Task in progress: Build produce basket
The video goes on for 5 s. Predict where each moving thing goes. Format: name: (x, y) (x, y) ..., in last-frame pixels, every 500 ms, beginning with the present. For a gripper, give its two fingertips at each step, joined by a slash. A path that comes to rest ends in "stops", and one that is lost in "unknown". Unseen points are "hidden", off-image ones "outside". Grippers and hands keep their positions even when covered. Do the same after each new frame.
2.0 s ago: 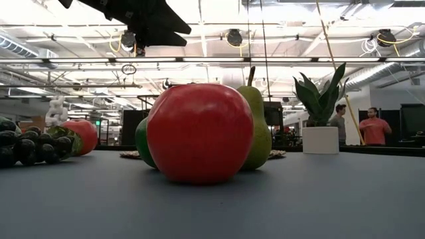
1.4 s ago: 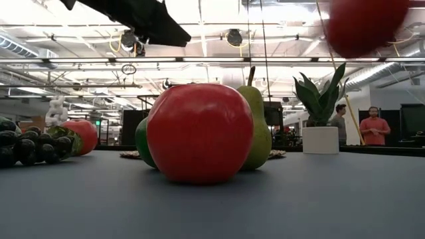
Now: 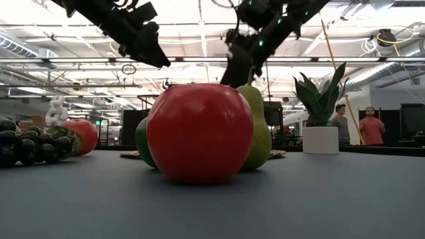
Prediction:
light green pear: hidden hidden hidden hidden hidden hidden hidden hidden (417, 123) (367, 97) (285, 53)
robot's left gripper: (163, 66)/(170, 65) (163, 66)/(170, 65) (173, 54)/(180, 47) (183, 19)/(189, 2) (182, 14)/outside (182, 12)/outside stops
robot's right gripper: (217, 91)/(227, 94) (209, 52)/(219, 62) (282, 73)/(300, 87) (360, 86)/(376, 88) outside outside outside outside outside (335, 51)/(335, 51) (291, 25)/(291, 25)

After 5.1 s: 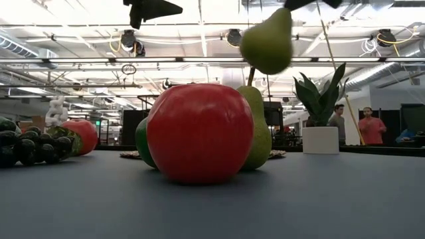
light green pear: (268, 44) (242, 35) (216, 29) (190, 36) (194, 60) hidden hidden hidden hidden hidden hidden
robot's left gripper: (183, 10)/outside (183, 10)/outside (183, 10)/outside (182, 12)/outside (181, 20)/(185, 5) (179, 28)/(184, 14) (175, 39)/(180, 27) (181, 41)/(187, 27) (115, 90)/(125, 89) (81, 107)/(105, 110) (68, 134)/(90, 137)
robot's right gripper: (281, 21)/(281, 22) (253, 16)/(253, 16) (233, 10)/(233, 10) (209, 21)/(209, 21) (208, 46)/(208, 46) (216, 79)/(217, 80) (225, 60)/(230, 65) (268, 21)/(264, 38) (275, 20)/(268, 36) (268, 28)/(262, 45) (273, 35)/(266, 52)

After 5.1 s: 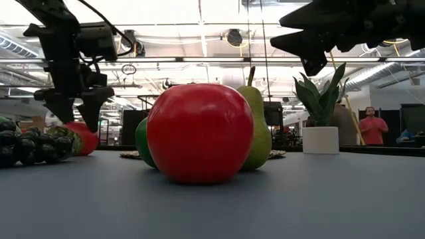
round red fruit: (79, 138) (104, 109) (137, 66) (167, 39) (172, 65) (177, 90) hidden hidden hidden hidden hidden
robot's left gripper: (71, 134)/(91, 136) (77, 131)/(96, 130) (138, 50)/(149, 39) (177, 46)/(189, 39) (175, 87)/(188, 86) (175, 87)/(189, 85) (179, 88)/(194, 81) (190, 66)/(202, 45) (184, 38)/(196, 8) (180, 51)/(194, 28) (181, 83)/(197, 68)
robot's right gripper: (273, 35)/(266, 52) (273, 36)/(266, 52) (271, 42)/(265, 57) (271, 40)/(265, 56) (272, 46)/(266, 61) (272, 46)/(266, 60) (273, 46)/(266, 60) (291, 20)/(276, 37) outside/(288, 6) outside/(248, 4) (266, 15)/(246, 24)

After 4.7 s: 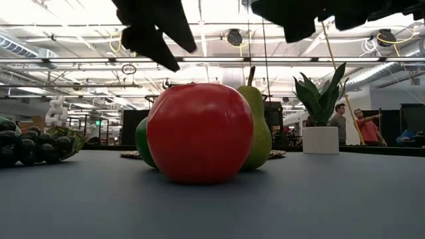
glossy red apple: (200, 133) (200, 133) (200, 133) (200, 133) (214, 133) stops
robot's left gripper: (178, 70)/(194, 52) (181, 82)/(196, 66) (179, 98)/(189, 91) (175, 103)/(175, 91) (182, 151)/(178, 163) (172, 156)/(180, 159) (167, 89)/(173, 83) (201, 33)/(214, 30) (200, 99)/(216, 98) (178, 85)/(193, 82) (138, 42)/(143, 35)
robot's right gripper: (261, 8)/(246, 23) (273, 1)/(250, 17) (252, 75)/(239, 84) (241, 60)/(231, 73) (246, 59)/(231, 73) (246, 59)/(231, 74) (243, 56)/(230, 72) (234, 58)/(226, 75) (237, 62)/(228, 78) (237, 62)/(229, 81) (211, 44)/(212, 70)

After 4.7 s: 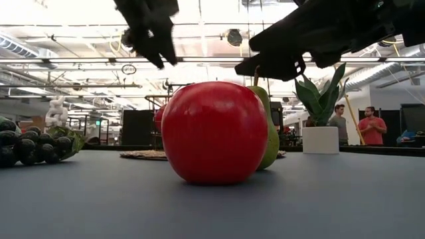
bunch of dark grapes: (35, 145) (36, 146) (38, 146) (54, 136) (81, 121) (148, 70) (196, 47) (223, 48) (239, 69) (240, 86) hidden
robot's left gripper: (164, 69)/(176, 66) (111, 60)/(115, 55) (47, 144)/(51, 148) (62, 148)/(63, 148) (86, 134)/(86, 134) (167, 45)/(167, 43) (185, 26)/(185, 23) (142, 70)/(147, 64) (139, 73)/(147, 62) (133, 74)/(139, 63) (114, 84)/(122, 73)
robot's right gripper: (240, 60)/(231, 81) (190, 35)/(198, 62) (190, 23)/(196, 53) (192, 31)/(199, 60) (171, 64)/(183, 84) (150, 64)/(163, 90) (148, 56)/(152, 68) (206, 56)/(208, 57) (227, 91)/(230, 91) (230, 98)/(237, 101) (234, 48)/(242, 59)

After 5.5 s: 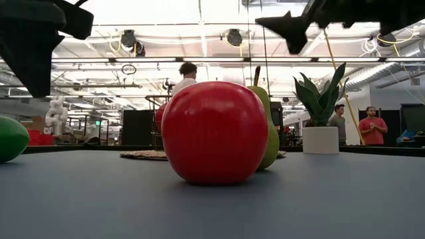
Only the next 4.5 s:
green avocado: (4, 139) (2, 139) (1, 139) (44, 105) (115, 48) (171, 22) (192, 34) (204, 43) (226, 63) (243, 81)
robot's left gripper: (39, 98)/(47, 97) outside outside outside/(8, 155) (94, 94)/(106, 92) (188, 5)/outside (206, 27)/(210, 27) (204, 34)/(212, 30) (180, 52)/(188, 47) (173, 56)/(183, 44)
robot's right gripper: outside/(251, 31) outside/(255, 12) outside/(255, 14) outside/(255, 17) (243, 41)/(243, 66) (224, 15)/(215, 62) (197, 20)/(195, 68) (196, 32)/(196, 62) (222, 40)/(231, 52) (232, 76)/(243, 79)

